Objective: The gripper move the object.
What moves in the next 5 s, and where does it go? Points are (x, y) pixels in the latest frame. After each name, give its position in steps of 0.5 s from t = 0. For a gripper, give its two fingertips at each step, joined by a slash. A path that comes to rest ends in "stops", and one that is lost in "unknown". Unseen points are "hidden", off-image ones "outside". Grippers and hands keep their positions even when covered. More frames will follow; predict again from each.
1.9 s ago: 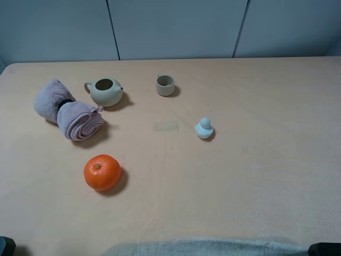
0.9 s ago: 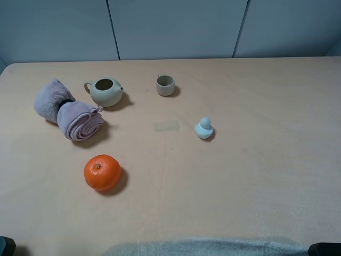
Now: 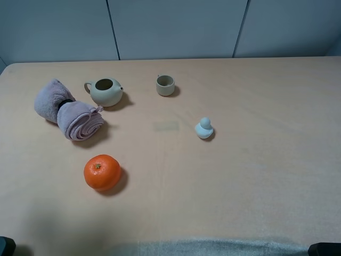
orange mandarin: (102, 173) (102, 173) (102, 173) (102, 173) (102, 173) (102, 173) (102, 173) (102, 173) (102, 173) (103, 174) (107, 166)
black robot gripper: outside outside (41, 147)/(8, 121) (65, 160)/(38, 133) (83, 171)/(58, 142) (98, 182)/(76, 151) (109, 191)/(90, 157) (110, 195)/(93, 161) (111, 197)/(95, 163) (110, 195)/(95, 165) (113, 188)/(98, 157)

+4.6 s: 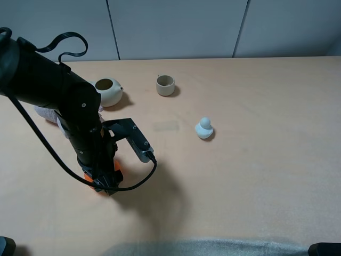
orange mandarin: (103, 174) (108, 164) (113, 147) (121, 126) (137, 110) (170, 107) (202, 105) (219, 108) (229, 113) (232, 113) (234, 113)
black robot gripper: (110, 195)/(95, 165) (114, 185)/(99, 154) (120, 168)/(104, 136) (132, 147)/(111, 115) (152, 129)/(126, 98) (184, 126)/(158, 94) (214, 124)/(191, 92) (230, 126)/(207, 96) (239, 131)/(218, 102) (242, 131)/(220, 102) (245, 131)/(223, 103)

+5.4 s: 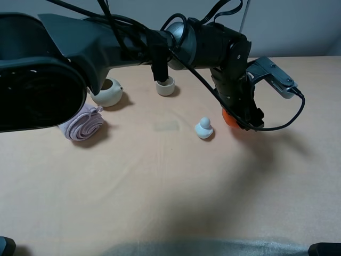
orange mandarin: (237, 114) (235, 120) (235, 123) stops
black robot gripper: (247, 131)/(225, 103) (244, 136)/(223, 109) (243, 140)/(221, 113) (244, 141)/(220, 112) (246, 137)/(222, 107) (248, 128)/(222, 99) (257, 107)/(226, 77) (259, 81)/(223, 49) outside outside outside

